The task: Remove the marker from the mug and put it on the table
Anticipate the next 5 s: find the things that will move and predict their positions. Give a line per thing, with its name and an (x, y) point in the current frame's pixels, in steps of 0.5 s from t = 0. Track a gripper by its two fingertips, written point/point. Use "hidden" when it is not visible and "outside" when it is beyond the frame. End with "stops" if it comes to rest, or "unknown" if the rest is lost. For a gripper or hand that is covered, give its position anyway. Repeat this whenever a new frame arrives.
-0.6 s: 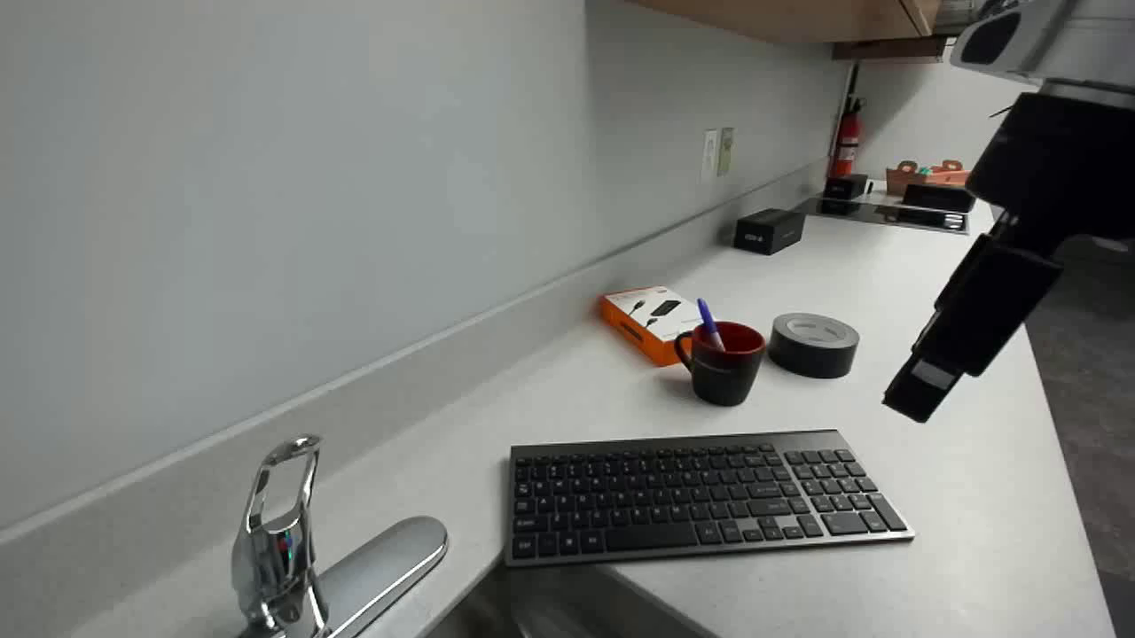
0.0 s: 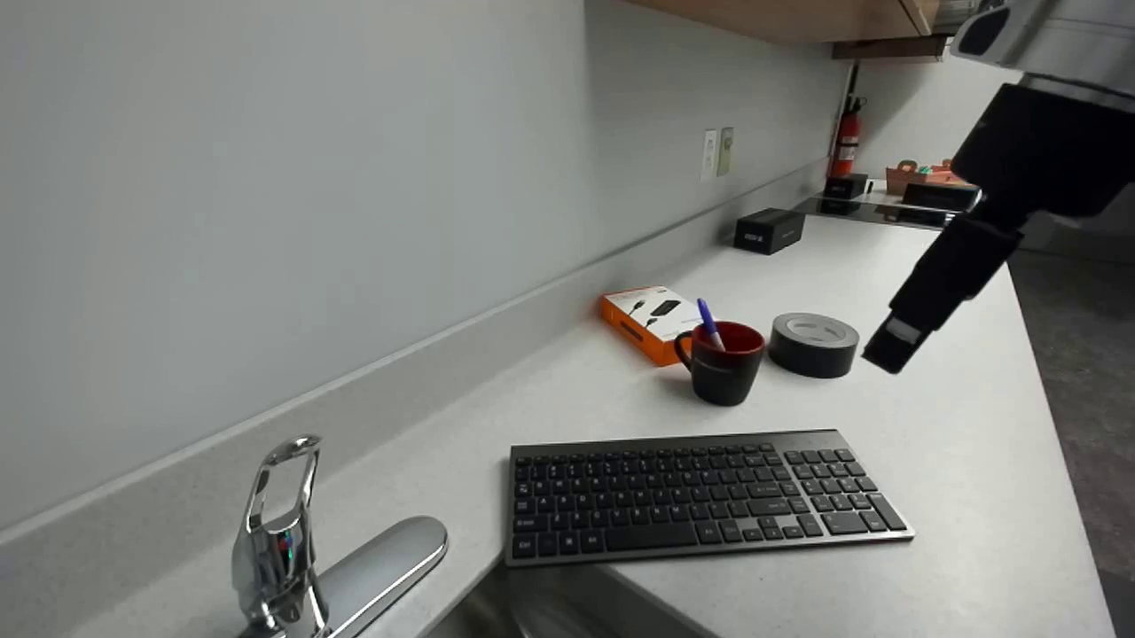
gray marker with blue cap: (718, 344) (718, 344) (718, 344) (718, 344) (718, 344) (718, 344) (718, 344) (718, 344) (718, 344) (718, 344) (717, 310)
gripper: (915, 324)/(881, 362) (882, 253)/(831, 264) (866, 250)/(812, 257) (840, 263)/(787, 271) (787, 278)/(734, 286) (750, 286)/(698, 294) (749, 288)/(697, 297) (734, 302)/(684, 313) (726, 306)/(680, 317) (706, 311)/(688, 315) (699, 270)/(691, 271)

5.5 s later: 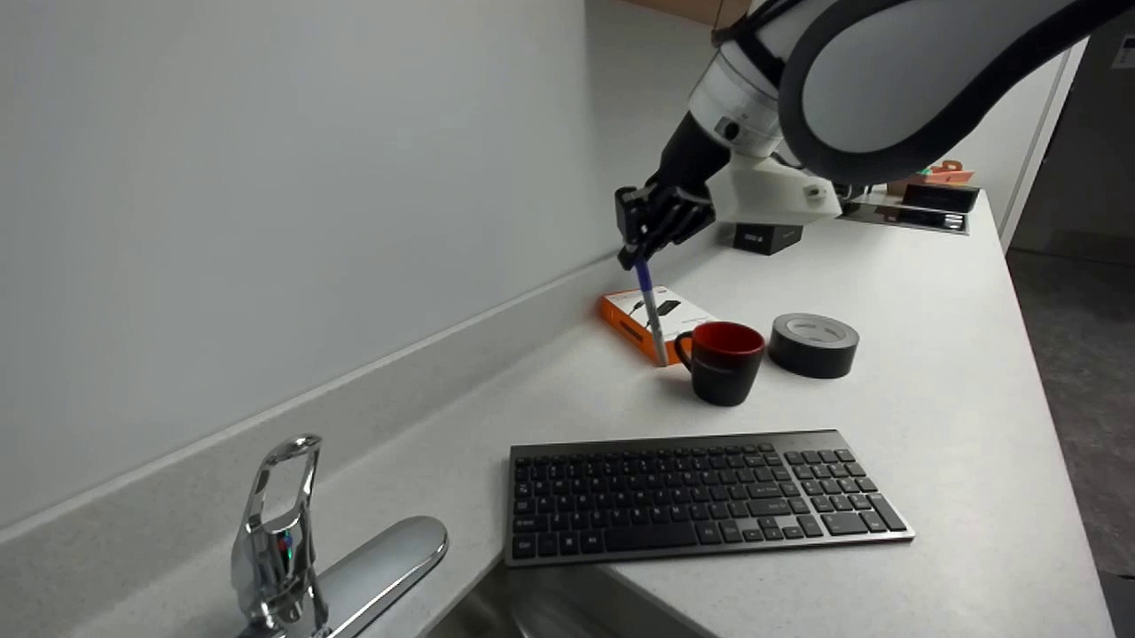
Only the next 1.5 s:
gray marker with blue cap: (651, 310) (624, 382) (612, 393) (601, 399)
gripper: (636, 261)/(627, 261) (609, 343)/(600, 344) (618, 340)/(597, 341) (626, 330)/(575, 330)

